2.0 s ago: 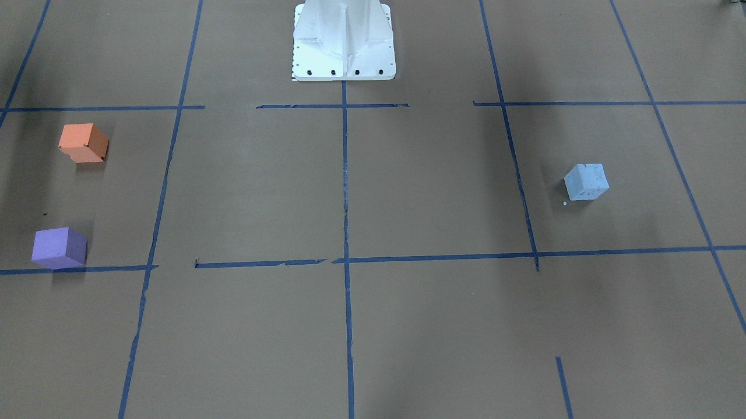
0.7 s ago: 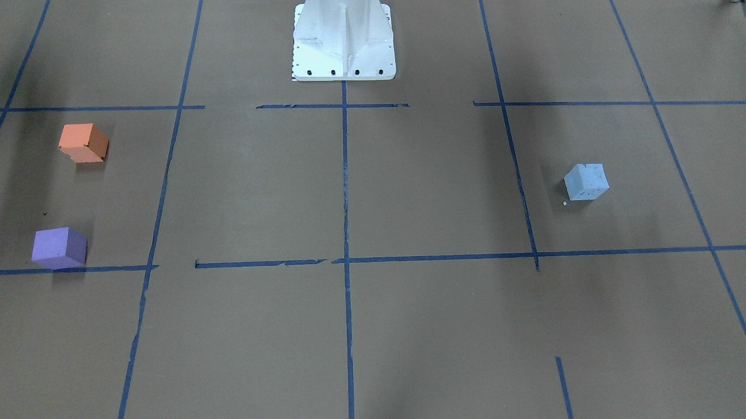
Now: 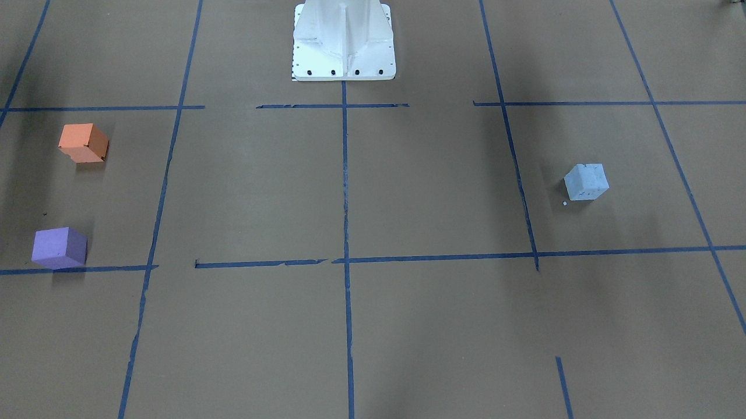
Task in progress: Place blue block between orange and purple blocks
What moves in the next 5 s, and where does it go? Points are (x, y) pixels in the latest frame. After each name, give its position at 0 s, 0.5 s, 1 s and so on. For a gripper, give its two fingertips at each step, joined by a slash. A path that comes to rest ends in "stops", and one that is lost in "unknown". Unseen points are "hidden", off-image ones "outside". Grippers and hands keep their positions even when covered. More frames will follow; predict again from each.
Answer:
light blue block: (586, 182) (586, 182) (586, 182) (586, 182) (586, 182) (574, 182) (487, 182) (400, 183) (351, 186) (339, 190) (339, 193)
robot's left gripper: outside outside/(728, 116) (673, 149)/(636, 148) (626, 169)/(588, 169) (614, 175)/(577, 174) (601, 183)/(565, 182) (544, 192)/(522, 190) (409, 182)/(385, 180) (357, 187)/(335, 186) (355, 194)/(328, 193) (381, 189)/(338, 186)
robot's right gripper: outside outside outside outside outside outside outside outside outside outside (35, 158)/outside

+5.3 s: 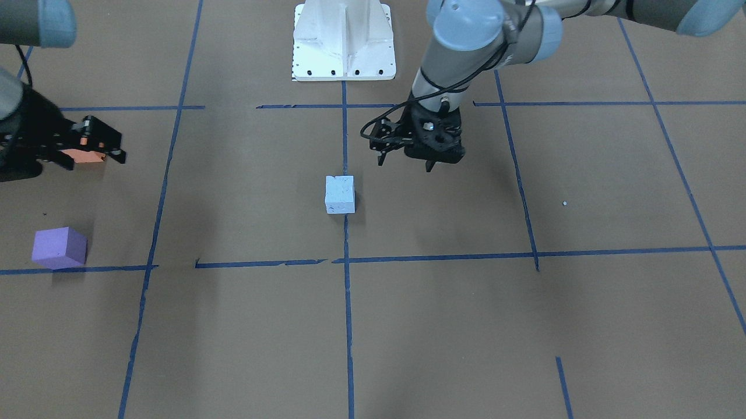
light blue block: (339, 194) (339, 194) (339, 194) (341, 194) (344, 194) (344, 194) (343, 193) (332, 192) (246, 188) (147, 181) (78, 177)
robot's left gripper: (424, 170)/(381, 164) (518, 133)/(475, 124) (554, 112)/(510, 104) stops
robot's right gripper: (122, 160)/(73, 166) (277, 164)/(231, 166) (339, 192)/(298, 194) (351, 198)/(310, 200) (354, 198)/(313, 200) (364, 200)/(324, 202) (359, 205)/(331, 205) (349, 201)/(323, 202) (232, 193)/(205, 195) (115, 184)/(87, 187) (90, 185)/(62, 187)

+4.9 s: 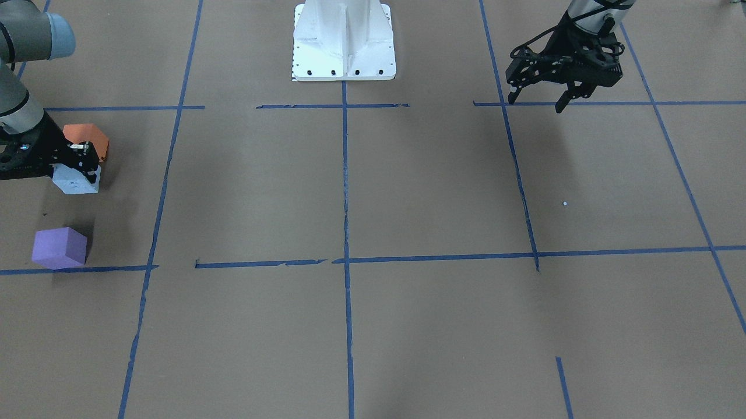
robot's left gripper: (555, 111)/(512, 102) (555, 110)/(512, 102) (555, 110)/(512, 101) (555, 108)/(511, 100) (556, 104)/(512, 96) (557, 105)/(513, 98) (597, 116)/(550, 109) (696, 134)/(647, 121) outside/(745, 119) outside outside
robot's right gripper: (93, 183)/(64, 185) (89, 193)/(61, 194) (98, 199)/(71, 199) (94, 198)/(68, 198) (95, 196)/(54, 195) (69, 192)/(24, 192) outside outside outside outside outside

